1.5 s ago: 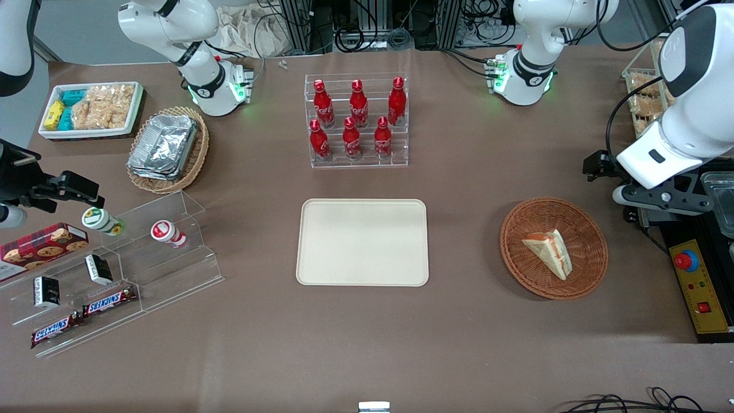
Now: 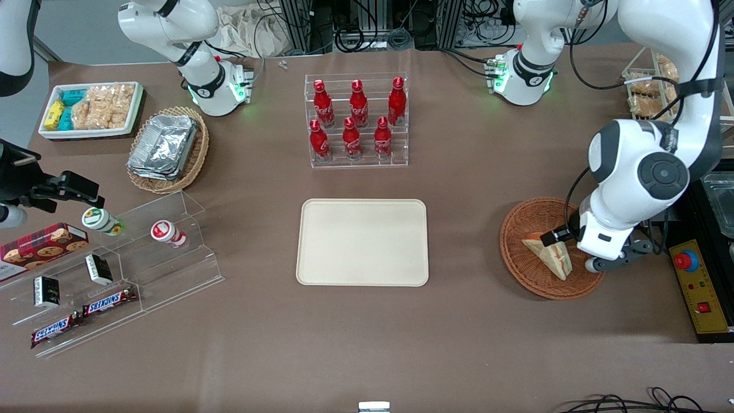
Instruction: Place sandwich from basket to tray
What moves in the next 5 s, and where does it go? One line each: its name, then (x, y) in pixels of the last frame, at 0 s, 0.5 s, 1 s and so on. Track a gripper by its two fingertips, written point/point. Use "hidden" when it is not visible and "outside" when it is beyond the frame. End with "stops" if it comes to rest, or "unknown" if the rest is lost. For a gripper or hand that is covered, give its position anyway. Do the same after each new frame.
wrapped triangular sandwich: (550, 251) (550, 251) (550, 251) (550, 251) (550, 251) (553, 250) (560, 245) (528, 238) (481, 231) (433, 223) (415, 229)
gripper: (550, 247)/(583, 234) (546, 255)/(576, 240) (545, 254)/(574, 239) (543, 255)/(570, 239) (540, 254)/(567, 238) (540, 254)/(558, 241) (552, 247)/(560, 241) (576, 224)/(583, 219) (507, 209)/(515, 207) (424, 209)/(431, 208) (405, 216)/(412, 216)

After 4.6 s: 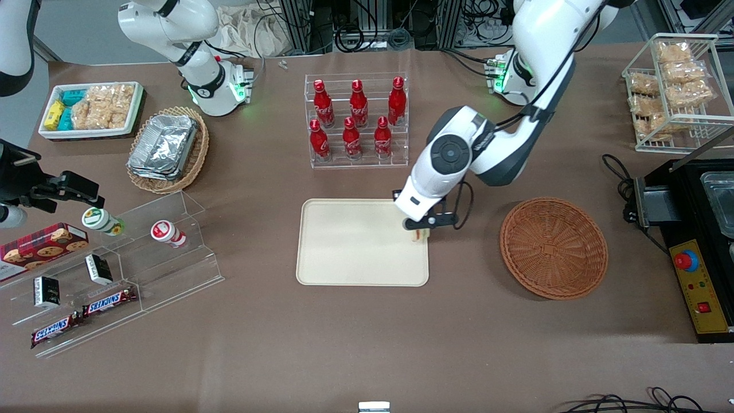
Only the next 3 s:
wrapped triangular sandwich: (420, 221) (413, 233) (407, 242) stops
gripper: (411, 206)/(417, 205) (404, 223)/(410, 222) (404, 233)/(410, 233) (400, 235)/(420, 234) (416, 238)/(450, 231) (472, 225)/(510, 218) (512, 213)/(554, 211)

